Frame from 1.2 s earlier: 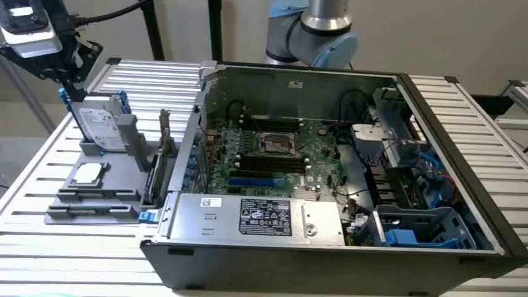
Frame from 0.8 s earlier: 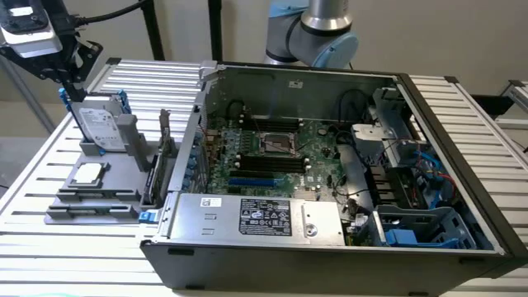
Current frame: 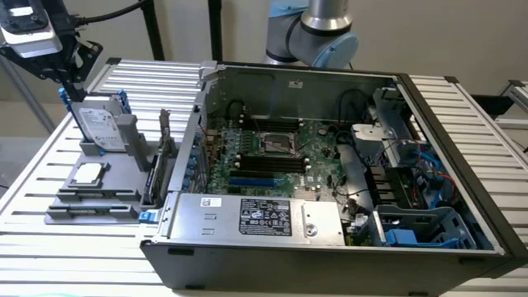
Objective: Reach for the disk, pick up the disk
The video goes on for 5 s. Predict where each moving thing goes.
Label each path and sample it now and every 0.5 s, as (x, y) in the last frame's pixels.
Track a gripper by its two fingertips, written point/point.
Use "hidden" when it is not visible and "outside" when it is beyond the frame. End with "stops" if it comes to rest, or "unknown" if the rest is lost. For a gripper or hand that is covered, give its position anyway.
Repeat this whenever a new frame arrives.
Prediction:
black robot gripper: (77, 101)/(81, 100) (73, 96)/(77, 95) (70, 91)/(74, 90) (66, 86)/(70, 85) (64, 82)/(68, 81) (66, 77)/(70, 76) stops

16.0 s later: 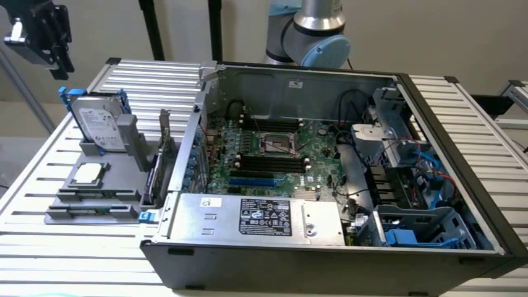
black robot gripper: (61, 78)/(69, 71) (59, 81)/(71, 68) (60, 85)/(74, 68) (62, 89)/(76, 72) (65, 93)/(78, 76) (67, 97)/(80, 80) (69, 101)/(82, 84) (71, 106)/(84, 88) (74, 110)/(86, 92) (75, 113)/(88, 95) (76, 116)/(88, 97)

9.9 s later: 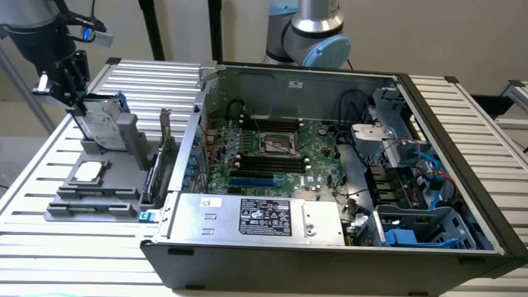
hard disk in blue caddy: (101, 122) (101, 122) (101, 122) (100, 121) (99, 117) (96, 109) (94, 100) (97, 91) (99, 81) (106, 71) (113, 61)
black robot gripper: (79, 114)/(85, 105) (79, 114)/(85, 105) (79, 114)/(85, 105) (78, 113)/(84, 104) (76, 109)/(81, 100) (71, 101)/(78, 92) (68, 91)/(74, 82) (68, 80)/(75, 71) (68, 69)/(75, 60) (75, 57)/(81, 48) (82, 45)/(87, 36)

